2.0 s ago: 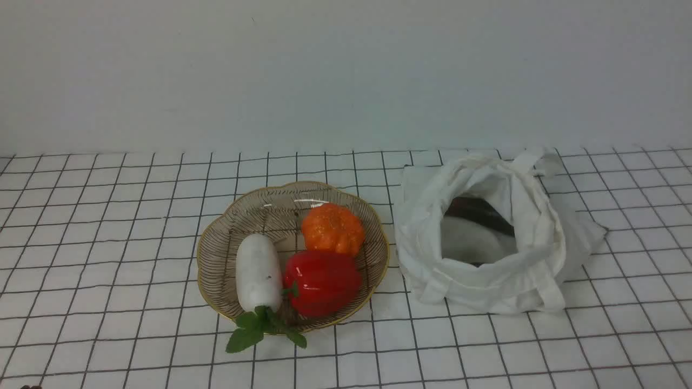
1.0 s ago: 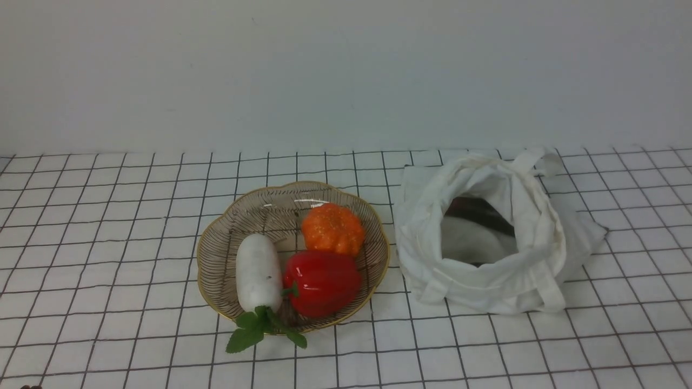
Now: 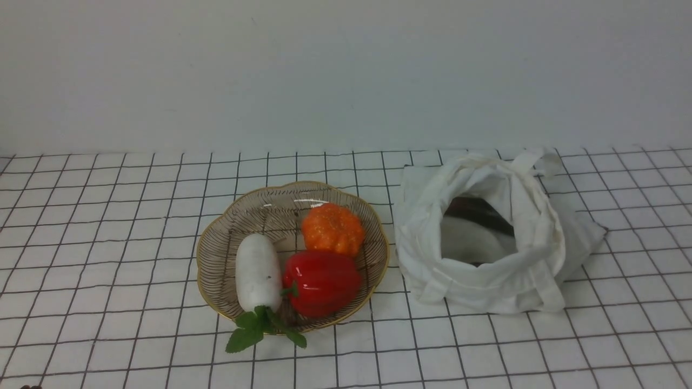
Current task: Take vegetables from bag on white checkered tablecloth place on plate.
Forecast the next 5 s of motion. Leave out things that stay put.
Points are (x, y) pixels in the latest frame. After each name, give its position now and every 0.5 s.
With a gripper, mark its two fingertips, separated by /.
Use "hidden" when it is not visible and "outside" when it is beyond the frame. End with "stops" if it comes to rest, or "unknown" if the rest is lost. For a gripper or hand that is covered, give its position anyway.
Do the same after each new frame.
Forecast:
dark purple eggplant: (487, 218) (487, 218) hidden hidden hidden (493, 228) (496, 236) (498, 264) (508, 266) (498, 229) (489, 192)
white cloth tote bag: (490, 234) (490, 234) (490, 234) (491, 233) (491, 232) (504, 252) (516, 264) (517, 280) (527, 296) stops
robot's right gripper: outside (564, 251)/(564, 251) (480, 216)/(481, 215) (448, 209)/(466, 189) (451, 219)/(469, 194) (470, 218)/(482, 209) (469, 220)/(478, 211) (479, 254)/(488, 244) (494, 262)/(504, 252) (504, 225)/(507, 220) (517, 195)/(521, 190)

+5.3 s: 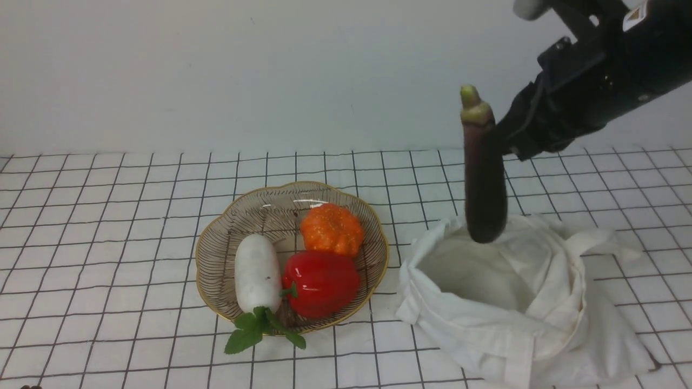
dark purple eggplant: (483, 170) (409, 188) (336, 206) (262, 225) (269, 228) stops
robot's right gripper: (495, 143)/(500, 138) (315, 122)/(320, 119) (271, 188)/(276, 186) (274, 204)/(292, 198) (327, 161)/(340, 155) outside outside outside outside outside outside

